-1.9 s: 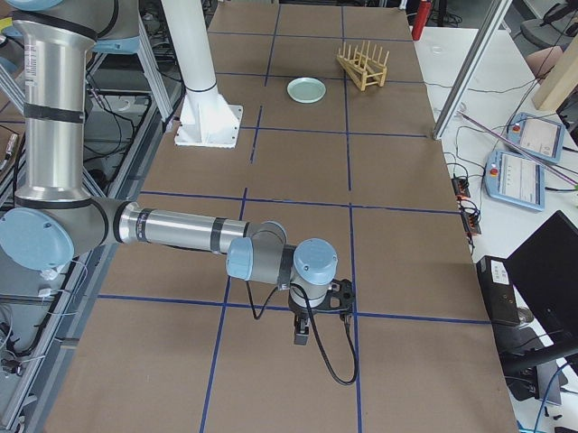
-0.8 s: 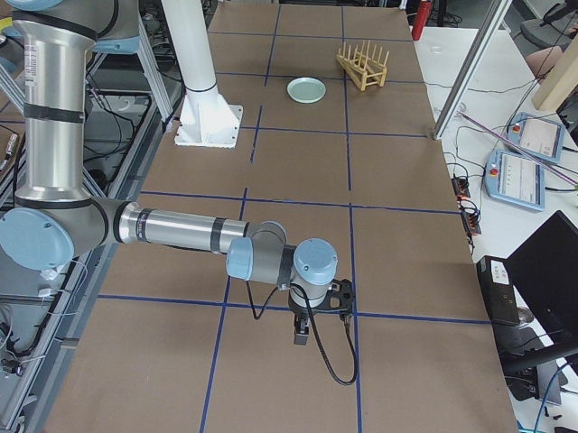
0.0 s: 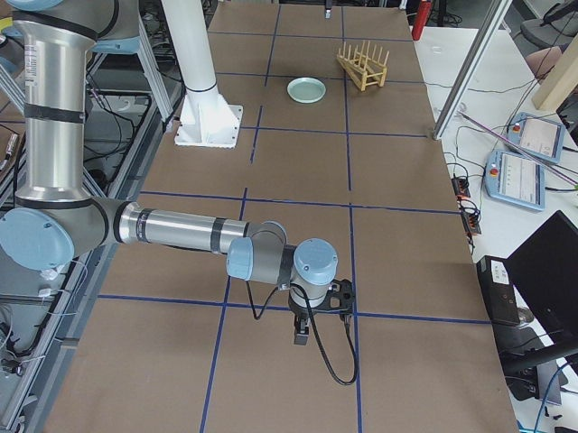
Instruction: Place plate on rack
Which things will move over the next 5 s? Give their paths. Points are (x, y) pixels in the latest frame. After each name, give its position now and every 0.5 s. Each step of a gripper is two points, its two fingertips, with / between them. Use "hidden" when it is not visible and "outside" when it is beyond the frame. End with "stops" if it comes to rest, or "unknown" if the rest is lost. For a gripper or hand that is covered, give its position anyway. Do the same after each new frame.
pale green plate: (306, 89) (306, 89) (306, 89) (306, 89) (306, 89) (305, 89) (316, 78) (334, 58) (353, 39) (364, 33) (373, 31)
right gripper: (328, 18)/(327, 13) (325, 50)/(323, 44) (323, 81)/(318, 74) (319, 98)/(314, 91) (315, 103)/(311, 96) (312, 102)/(310, 98) (321, 87)/(320, 84) (340, 61)/(338, 58) (359, 35)/(357, 32) (366, 26)/(365, 23) (372, 20)/(370, 18)

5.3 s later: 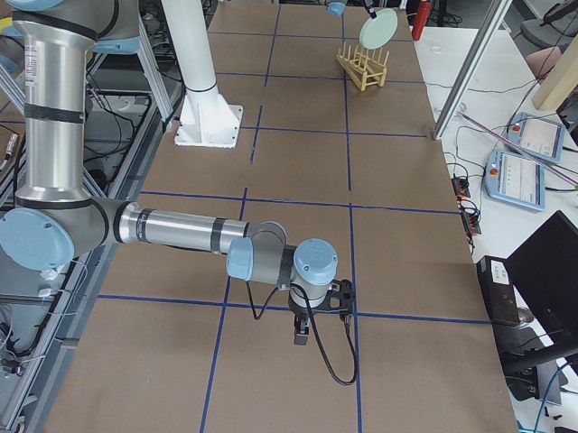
pale green plate: (378, 29) (381, 31) (383, 33) (381, 38) (379, 42) (378, 46) (376, 49) stops
right gripper: (375, 17)/(373, 15) (377, 19)/(375, 18) (379, 21)/(377, 20) (377, 27)/(376, 25) (376, 32)/(374, 30) (375, 36)/(373, 34) (374, 39)/(372, 35) (374, 41)/(371, 36) (377, 22)/(375, 17) outside outside

